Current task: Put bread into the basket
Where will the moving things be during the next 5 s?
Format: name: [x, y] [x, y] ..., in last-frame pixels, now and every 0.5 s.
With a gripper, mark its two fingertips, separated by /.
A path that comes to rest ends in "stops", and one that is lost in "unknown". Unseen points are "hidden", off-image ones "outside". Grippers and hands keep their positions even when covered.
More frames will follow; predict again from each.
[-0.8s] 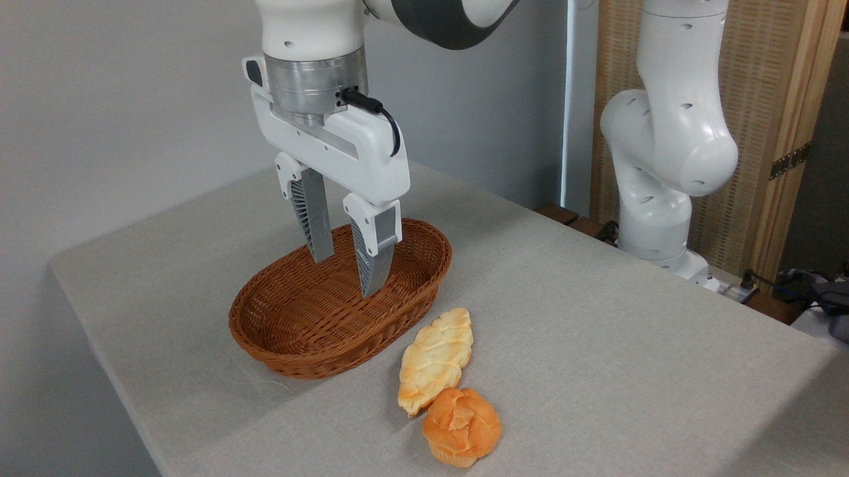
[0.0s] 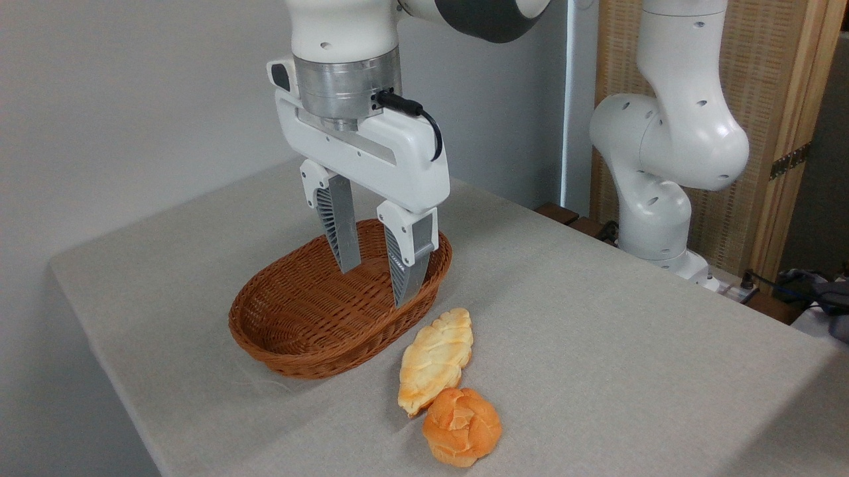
white gripper with grey fingers: [349, 270]/[402, 303] [350, 272]/[401, 306] [351, 273]/[401, 309] [373, 292]/[415, 337] [421, 325]/[449, 377] [446, 368]/[459, 425] [449, 389]/[457, 447] [452, 395]/[462, 451] [456, 400]/[466, 454] [457, 408]/[465, 451] [458, 416]/[464, 440]

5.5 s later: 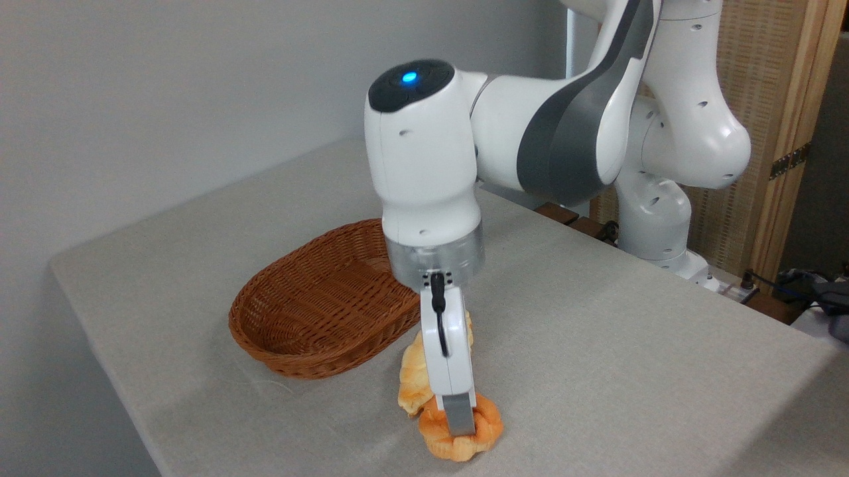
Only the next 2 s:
round orange bread roll: [460, 424] [424, 378] [349, 307] [329, 282] [363, 314]
white gripper with grey fingers: [456, 412]/[462, 433] [422, 364]/[430, 384] [342, 294]/[356, 311] [324, 270]/[340, 286] [316, 264]/[349, 298]

